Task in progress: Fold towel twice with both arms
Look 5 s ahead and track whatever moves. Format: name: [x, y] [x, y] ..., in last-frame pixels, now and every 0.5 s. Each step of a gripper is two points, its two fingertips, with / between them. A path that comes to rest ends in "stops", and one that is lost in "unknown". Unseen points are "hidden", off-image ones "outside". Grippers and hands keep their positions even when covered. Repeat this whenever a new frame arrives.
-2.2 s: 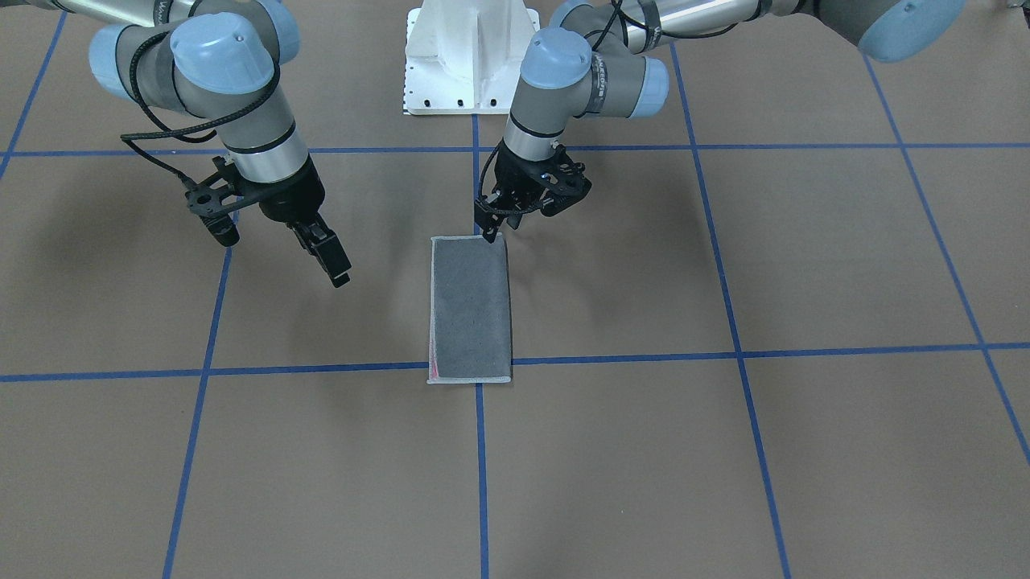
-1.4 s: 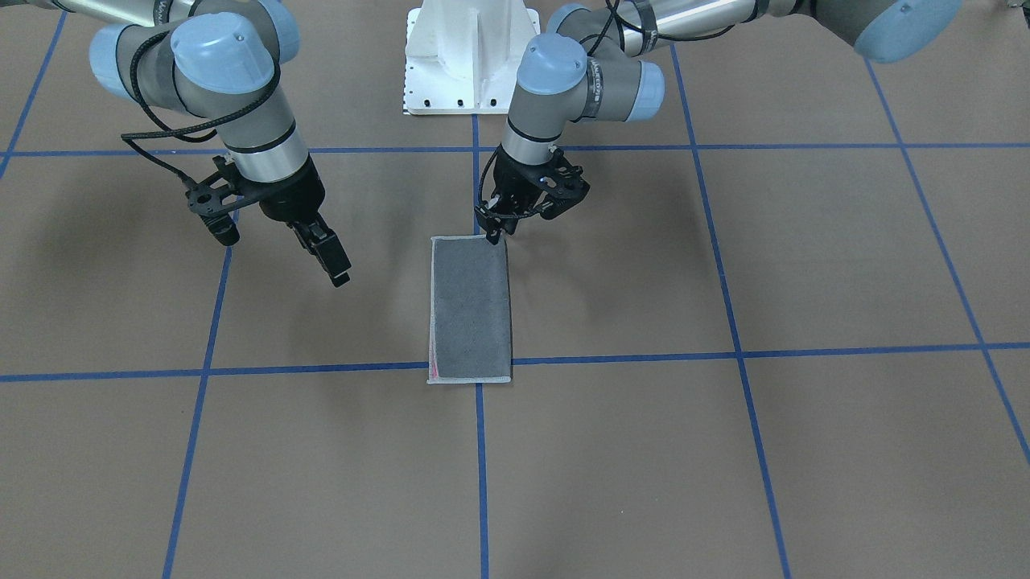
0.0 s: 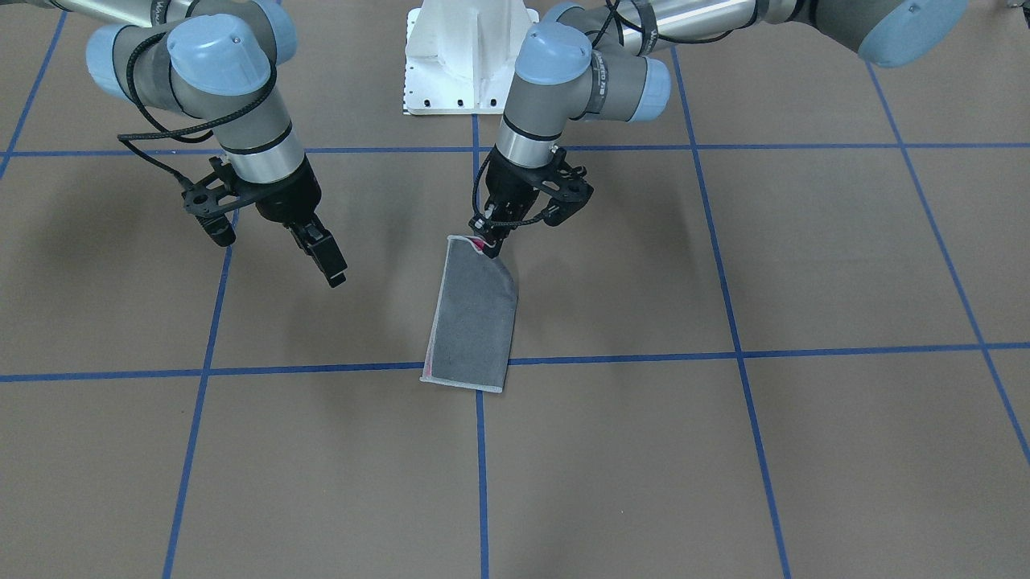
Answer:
grey towel with pink inner side: [472, 317] [469, 337] [466, 352] [466, 358] [464, 359] [463, 358] [461, 356] [462, 355] [465, 354] [470, 352] [481, 347]
robot's left gripper: [487, 254]/[487, 254] [484, 310]/[484, 310] [458, 348]/[458, 348] [445, 361]/[445, 361] [451, 375]/[451, 375] [461, 390]/[460, 391] [490, 393]/[461, 426] [496, 388]/[461, 427] [492, 376]/[459, 412] [500, 352]/[469, 385] [507, 348]/[475, 382]
robot's right gripper: [338, 283]/[309, 247] [336, 283]/[307, 247] [331, 286]/[302, 250] [325, 289]/[296, 252] [323, 289]/[293, 253] [322, 290]/[293, 253] [323, 289]/[294, 253] [330, 292]/[301, 255] [360, 323]/[331, 287] stops

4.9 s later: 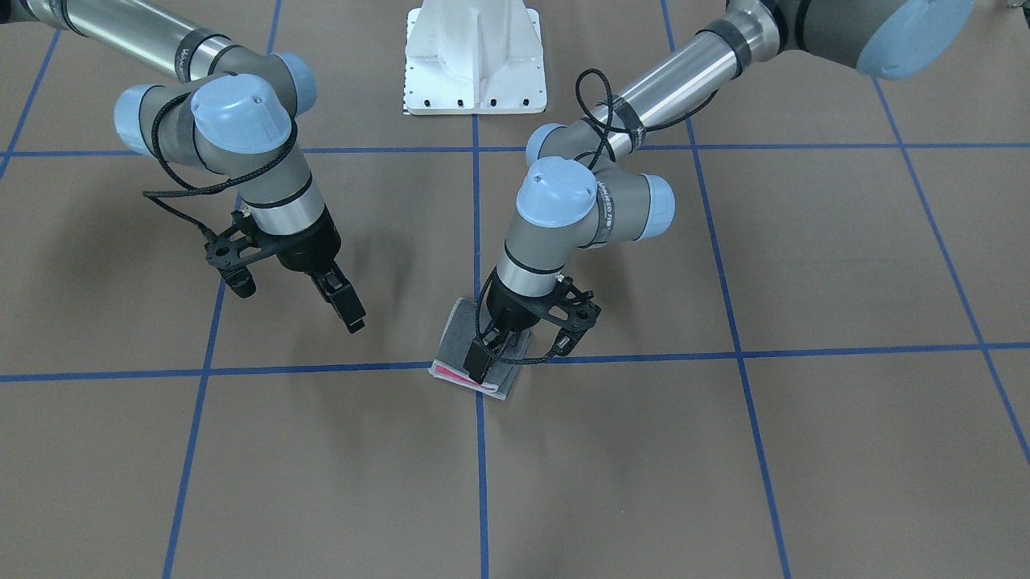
robot's left gripper: [507, 348]/[476, 382] [513, 345]/[481, 381] [526, 343]/[496, 379] [530, 345]/[501, 382] [582, 345]/[550, 381] [734, 303]/[687, 319] [908, 268]/[846, 264] [1021, 240]/[955, 231] outside/[1012, 215] outside/[1015, 218] outside/[1009, 217]
robot's right gripper: [357, 329]/[329, 292] [356, 329]/[327, 292] [352, 331]/[324, 294] [351, 332]/[323, 295] [322, 347]/[293, 308] [243, 361]/[203, 327] [102, 317]/[46, 301] outside outside outside outside

